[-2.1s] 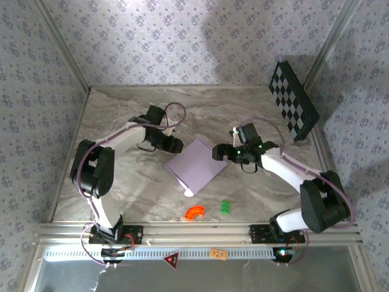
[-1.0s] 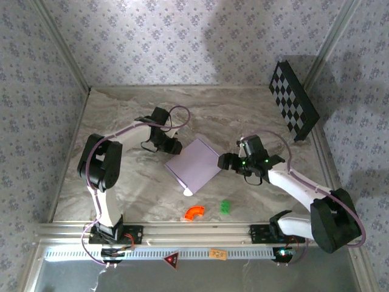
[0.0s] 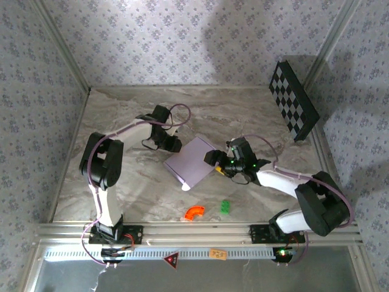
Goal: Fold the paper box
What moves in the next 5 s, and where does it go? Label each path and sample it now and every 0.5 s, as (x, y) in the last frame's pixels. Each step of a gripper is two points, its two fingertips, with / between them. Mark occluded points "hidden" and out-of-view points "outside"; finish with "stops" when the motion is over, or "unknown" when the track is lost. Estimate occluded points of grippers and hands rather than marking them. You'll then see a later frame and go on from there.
lavender paper box: (193, 163) (191, 161) (193, 159) (199, 159) (206, 158) (214, 156) (219, 154) (220, 154) (223, 151) (219, 155) (215, 158)
robot's left gripper: (175, 149)/(179, 150) (174, 149)/(178, 150) (174, 149)/(178, 150) (170, 149)/(177, 151) (177, 146)/(186, 158) (200, 156)/(206, 178) (205, 159)/(211, 178) (205, 153)/(210, 165) (206, 152)/(210, 163) (189, 150)/(193, 159) (185, 144)/(194, 151)
robot's right gripper: (205, 160)/(216, 168) (202, 157)/(210, 165) (201, 155)/(207, 162) (202, 154)/(207, 160) (219, 151)/(224, 158) (229, 152)/(233, 161) (230, 149)/(233, 158) (230, 148)/(233, 157) (235, 142)/(241, 158) (250, 137)/(259, 150) (234, 144)/(248, 149)

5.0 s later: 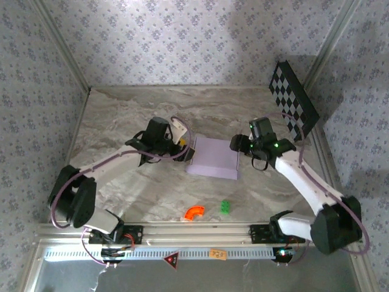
lavender paper box: (215, 158) (215, 158) (211, 160) (196, 169) (193, 173) (193, 173) (193, 172) (194, 172) (194, 170) (194, 167) (194, 164)
robot's left gripper: (185, 144)/(194, 151) (184, 149)/(195, 152) (189, 148)/(199, 149) (172, 162)/(182, 161) (164, 157)/(175, 157) (163, 162)/(173, 160) (162, 163)/(173, 161) (163, 163)/(173, 161) (165, 164)/(175, 163) (178, 156)/(188, 173) (183, 161)/(186, 183)
robot's right gripper: (234, 144)/(248, 149) (229, 132)/(240, 135) (228, 151)/(240, 154) (207, 162)/(220, 163) (204, 153)/(215, 154) (199, 153)/(208, 154) (199, 152)/(208, 153) (198, 150)/(208, 151) stops

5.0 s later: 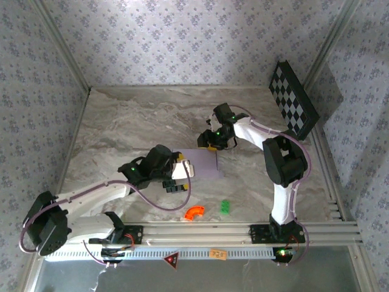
robot's left gripper: (183, 161)/(187, 183) (183, 156)/(187, 176) (184, 153)/(186, 165) (184, 155)/(185, 165) (186, 161)/(186, 171) (180, 146)/(185, 165) (153, 142)/(170, 151) (156, 161)/(170, 163) (157, 160)/(171, 162) (157, 149)/(171, 153) (157, 155)/(168, 159)
robot's right gripper: (199, 147)/(208, 149) (199, 148)/(208, 150) (199, 149)/(208, 151) (205, 142)/(215, 144) (217, 132)/(227, 135) (219, 135)/(230, 137) (220, 152)/(234, 153) (217, 163)/(228, 163) (218, 162)/(224, 162) (218, 159)/(229, 159) (220, 153)/(228, 153)

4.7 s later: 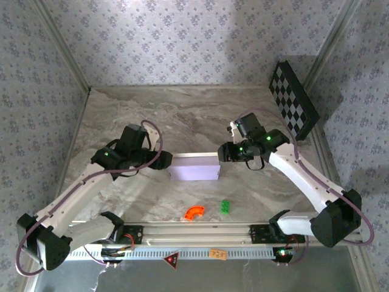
robot's left gripper: (156, 153)/(170, 157) (158, 156)/(167, 159) (159, 157)/(166, 159) (161, 157)/(166, 159) (161, 158)/(167, 160) (164, 159)/(166, 160) (165, 159)/(167, 159) (166, 158)/(169, 158) (163, 158)/(166, 158) stops
robot's right gripper: (220, 156)/(230, 156) (221, 154)/(226, 153) (221, 155)/(226, 155) (220, 156)/(224, 156) (220, 157)/(223, 156) (220, 157)/(221, 157) (220, 158)/(220, 157) (218, 157)/(219, 157) (217, 156)/(217, 156) stops

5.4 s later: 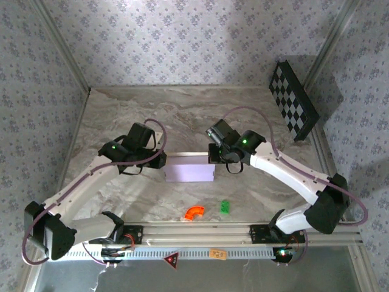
robot's left gripper: (162, 159)/(164, 160) (159, 163)/(162, 163) (155, 164)/(162, 165) (155, 160)/(160, 161) (157, 162)/(157, 162) (155, 164)/(158, 165) (157, 152)/(160, 153) (156, 156)/(159, 157) (156, 158)/(159, 159) (156, 161)/(159, 161) (155, 164)/(158, 164)
robot's right gripper: (215, 156)/(215, 156) (212, 157)/(213, 157) (211, 158)/(212, 158) (211, 158)/(211, 158) (211, 159)/(211, 159) (211, 160)/(211, 160) (211, 161)/(211, 161) (211, 161)/(211, 161) (208, 159)/(213, 159) (206, 159)/(208, 159) (205, 162)/(207, 162)

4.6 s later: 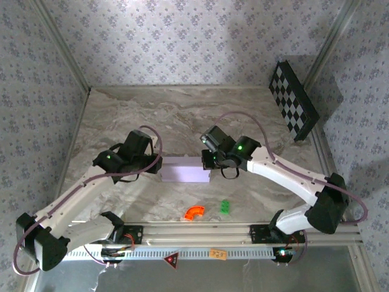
lavender paper box: (185, 169) (185, 170) (185, 170) (185, 169) (185, 169) (185, 169) (185, 168) (185, 166) (189, 145) (188, 159) (189, 164)
robot's left gripper: (156, 161)/(159, 162) (155, 162)/(158, 162) (162, 163)/(162, 163) (161, 161)/(162, 161) (161, 163)/(161, 163) (157, 158)/(163, 158) (153, 163)/(164, 162) (158, 160)/(168, 159) (162, 143)/(174, 141) (162, 165)/(174, 162) (160, 171)/(173, 168)
robot's right gripper: (206, 162)/(208, 161) (204, 160)/(206, 160) (205, 163)/(206, 163) (204, 160)/(205, 160) (207, 160)/(208, 160) (205, 156)/(208, 156) (205, 160)/(215, 161) (200, 155)/(210, 157) (200, 134)/(211, 136) (199, 163)/(213, 165) (201, 171)/(215, 173)

